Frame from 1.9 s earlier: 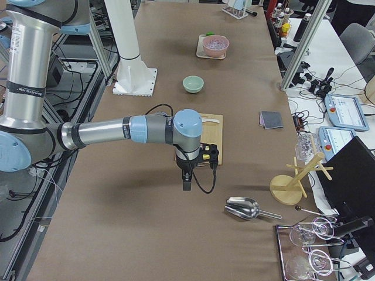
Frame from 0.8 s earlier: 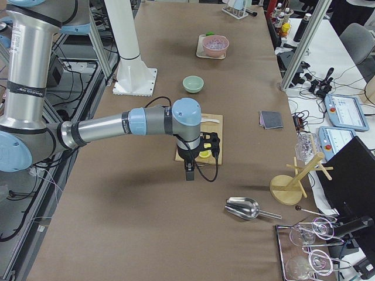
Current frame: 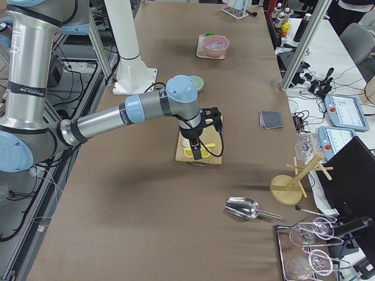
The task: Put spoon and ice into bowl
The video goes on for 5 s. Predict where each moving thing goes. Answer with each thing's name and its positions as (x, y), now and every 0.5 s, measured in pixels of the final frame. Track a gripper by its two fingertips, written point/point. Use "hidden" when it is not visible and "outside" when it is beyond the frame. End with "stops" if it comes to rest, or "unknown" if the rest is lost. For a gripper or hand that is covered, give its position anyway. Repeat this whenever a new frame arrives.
robot's left gripper: outside outside outside/(223, 1) (226, 11)/(222, 15) (222, 27)/(218, 31) (219, 36)/(215, 40) (217, 40)/(214, 44) (216, 42)/(213, 46) (215, 43)/(214, 45) (214, 42)/(214, 42) (216, 38)/(213, 42)
robot's right gripper: (195, 139)/(199, 158) (201, 138)/(206, 157) (210, 125)/(214, 142) (216, 108)/(218, 122) (214, 101)/(214, 114) (209, 100)/(209, 112) (205, 103)/(204, 114) (205, 106)/(204, 117) (205, 107)/(204, 119) stops

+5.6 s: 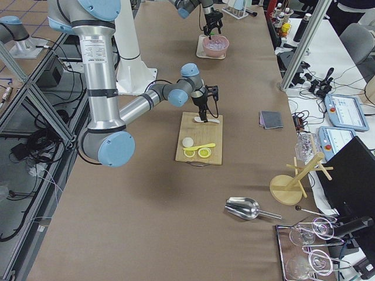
robot's left gripper: (220, 33)/(211, 39) (221, 34)/(211, 39) (222, 34)/(211, 39) (221, 34)/(211, 38) (219, 36)/(209, 40) (217, 39)/(207, 43) (217, 40)/(208, 43) (217, 41)/(210, 43) (215, 42)/(214, 43) (216, 38)/(215, 39) (219, 35)/(212, 39)

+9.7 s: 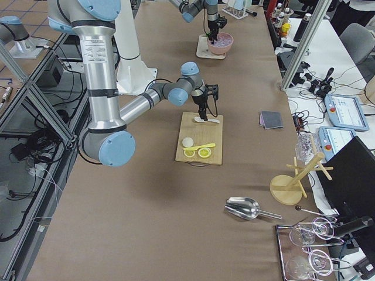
clear ice cube: (214, 42) (214, 42) (214, 41) (216, 40) (209, 52) hidden hidden hidden hidden hidden hidden
robot's left gripper: (216, 39)/(213, 43) (216, 40)/(214, 42) (217, 34)/(216, 36) (220, 34)/(219, 35) (212, 50)/(211, 51) (200, 66)/(200, 68) (195, 74)/(194, 76) (196, 77)/(195, 78) (196, 75)/(195, 78) (209, 51)/(207, 55) (225, 16)/(222, 21)

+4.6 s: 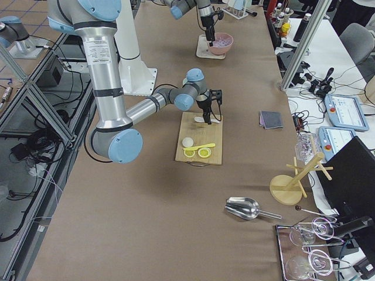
white spoon: (206, 120) (206, 120) (206, 120) (207, 113) (207, 107) (207, 100) (202, 95) (197, 90) (195, 87) (195, 87) hidden
robot's left gripper: (213, 44)/(211, 49) (226, 13)/(223, 18) (228, 9)/(224, 14) (228, 9)/(224, 14) (228, 9)/(224, 14) (228, 10)/(224, 15) (230, 9)/(226, 15) (231, 7)/(226, 13) (231, 3)/(227, 9) outside outside
robot's right gripper: (210, 112)/(210, 123) (210, 114)/(209, 124) (210, 118)/(209, 124) (209, 121)/(209, 123) (212, 113)/(211, 115) (210, 98)/(209, 99) (202, 84)/(200, 85) (200, 83)/(198, 85) (210, 76)/(203, 85) (220, 79)/(215, 89) (228, 93)/(227, 103)

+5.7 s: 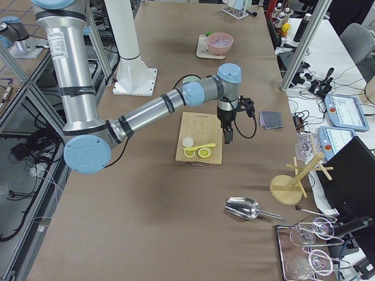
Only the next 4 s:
robot's right gripper: (220, 134)/(224, 149) (198, 165)/(200, 183) (187, 179)/(188, 199) stops

